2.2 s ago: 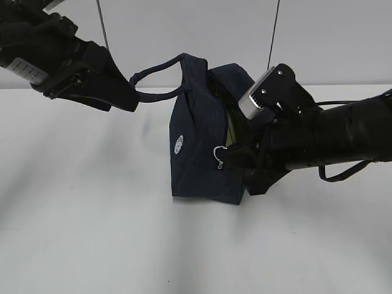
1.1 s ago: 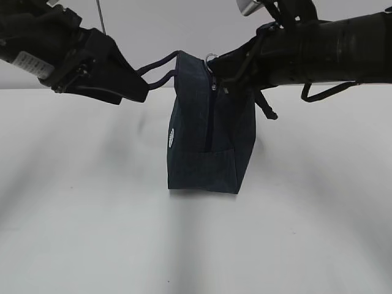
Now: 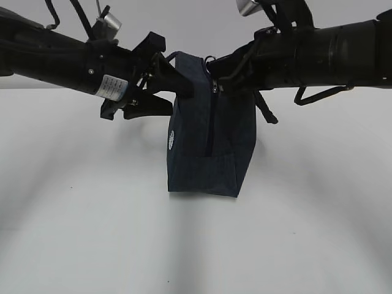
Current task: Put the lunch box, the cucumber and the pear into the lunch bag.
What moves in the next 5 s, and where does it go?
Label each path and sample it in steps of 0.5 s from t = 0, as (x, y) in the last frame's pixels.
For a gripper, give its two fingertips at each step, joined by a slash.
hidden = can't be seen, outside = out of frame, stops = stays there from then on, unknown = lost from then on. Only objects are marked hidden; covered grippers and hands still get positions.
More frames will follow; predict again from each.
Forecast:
dark blue lunch bag: (209, 126) (209, 128) (209, 132) (208, 136) (206, 140) (202, 145) (196, 147) stops
robot's left gripper: (178, 109)/(194, 91) (189, 107)/(190, 106) (190, 120)/(190, 120) (191, 128)/(191, 128) (190, 131)/(191, 131) (185, 135)/(186, 135) (154, 148)/(176, 130) (135, 57)/(156, 36) (160, 73)/(179, 60) (170, 80)/(179, 74) (182, 72)/(183, 72)
robot's right gripper: (207, 71)/(207, 71) (206, 77)/(206, 77) (208, 59)/(208, 59) (201, 50)/(201, 50) (199, 51)/(199, 51) (196, 66)/(196, 66) (195, 72)/(195, 72) (195, 75)/(195, 75) (194, 75)/(194, 75) (195, 76)/(195, 76) (197, 79)/(197, 79)

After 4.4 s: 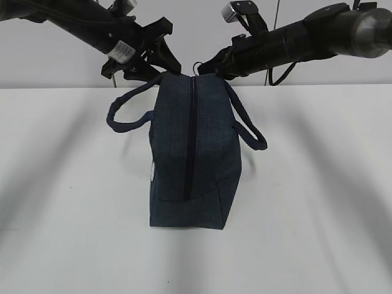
dark blue lunch bag: (194, 147) (195, 145) (191, 145) (184, 145) (178, 145) stops
robot's left gripper: (167, 80)/(181, 71) (182, 75)/(183, 75) (180, 56)/(181, 56) (176, 57)/(177, 57) (149, 69)/(171, 60) (94, 75)/(122, 72) (36, 65)/(69, 66) outside outside outside outside
robot's right gripper: (195, 76)/(195, 76) (196, 77)/(196, 77) (200, 86)/(200, 86) (200, 87)/(201, 86) (200, 77)/(215, 70) (224, 87)/(245, 88) (266, 66)/(297, 68) (327, 77)/(368, 78) outside outside outside

